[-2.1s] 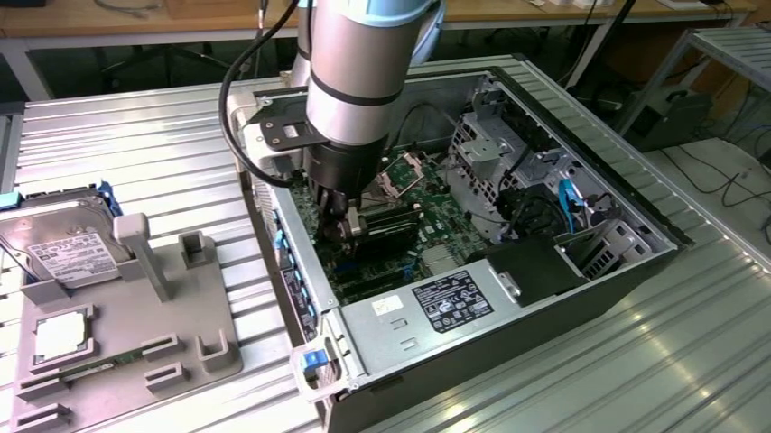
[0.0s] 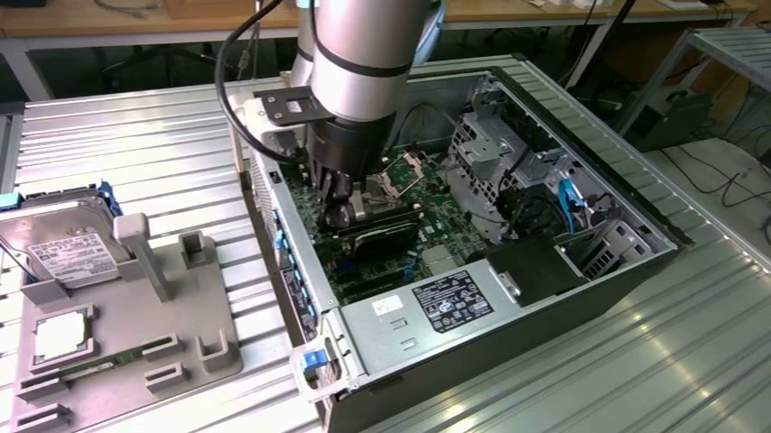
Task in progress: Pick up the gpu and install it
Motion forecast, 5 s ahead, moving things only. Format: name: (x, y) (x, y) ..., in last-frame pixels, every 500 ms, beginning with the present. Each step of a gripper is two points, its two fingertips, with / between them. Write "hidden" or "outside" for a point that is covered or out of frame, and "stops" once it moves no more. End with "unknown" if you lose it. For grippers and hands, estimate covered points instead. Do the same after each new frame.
gripper: (328, 227)/(328, 227) (319, 228)/(319, 229) (314, 230)/(314, 230) (312, 231)/(313, 231) (311, 232)/(311, 232) (309, 233)/(309, 233) (306, 234)/(306, 234) (314, 233)/(314, 234) (323, 230)/(323, 231) stops

